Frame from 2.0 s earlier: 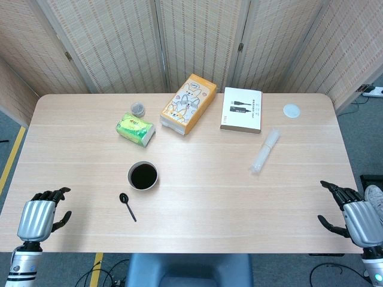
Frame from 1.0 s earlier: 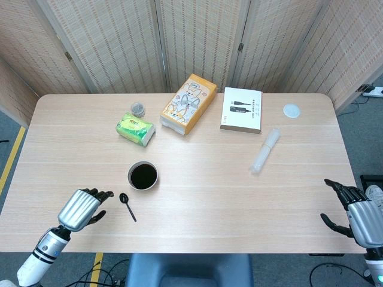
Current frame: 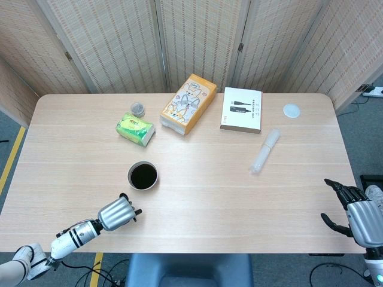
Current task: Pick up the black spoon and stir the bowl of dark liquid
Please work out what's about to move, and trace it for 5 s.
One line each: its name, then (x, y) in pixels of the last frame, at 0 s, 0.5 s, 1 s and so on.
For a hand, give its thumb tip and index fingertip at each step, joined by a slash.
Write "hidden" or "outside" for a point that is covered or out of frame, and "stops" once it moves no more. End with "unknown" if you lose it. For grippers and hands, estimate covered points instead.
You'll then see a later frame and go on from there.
black spoon: (127, 206) (127, 206) (127, 206) (127, 206) (127, 207) (125, 208) (123, 208) (121, 206) (121, 201) (129, 190) (146, 183)
left robot hand: (132, 215)/(141, 211) (135, 214)/(144, 210) (135, 214)/(143, 210) (135, 215)/(143, 211) (135, 215)/(143, 211) (134, 215)/(142, 211) (132, 214)/(140, 210) (130, 213)/(137, 208) (129, 207)/(133, 201) (135, 195)/(136, 190) (153, 186)/(154, 181)

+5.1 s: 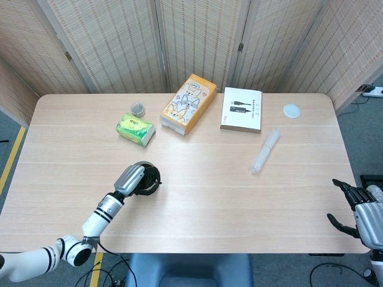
black spoon: (150, 181) (144, 180) (145, 180) (146, 177) (141, 178) (146, 176) (143, 178) (146, 177) (145, 178) (143, 177) (141, 175)
left robot hand: (158, 184)/(159, 179) (151, 182)/(152, 178) (152, 182)/(153, 177) (153, 178)/(154, 174) (148, 179)/(150, 175) (152, 178)/(154, 173) (150, 180)/(152, 175) (153, 178)/(154, 173) (152, 180)/(153, 175) (151, 178)/(152, 173) (149, 176)/(150, 171)

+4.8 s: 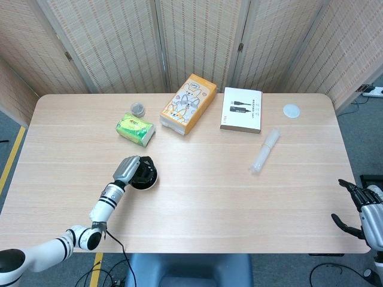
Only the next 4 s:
black spoon: (144, 172) (138, 179) (149, 176) (139, 173) (148, 179) (144, 173) (139, 179) (148, 179) (151, 178)
left robot hand: (152, 173)/(153, 168) (145, 180)/(147, 175) (156, 177)/(157, 172) (147, 173)/(148, 169) (154, 182)/(156, 177) (152, 174)/(153, 169) (146, 181)/(147, 176) (131, 179)/(128, 154) (93, 184)/(86, 151)

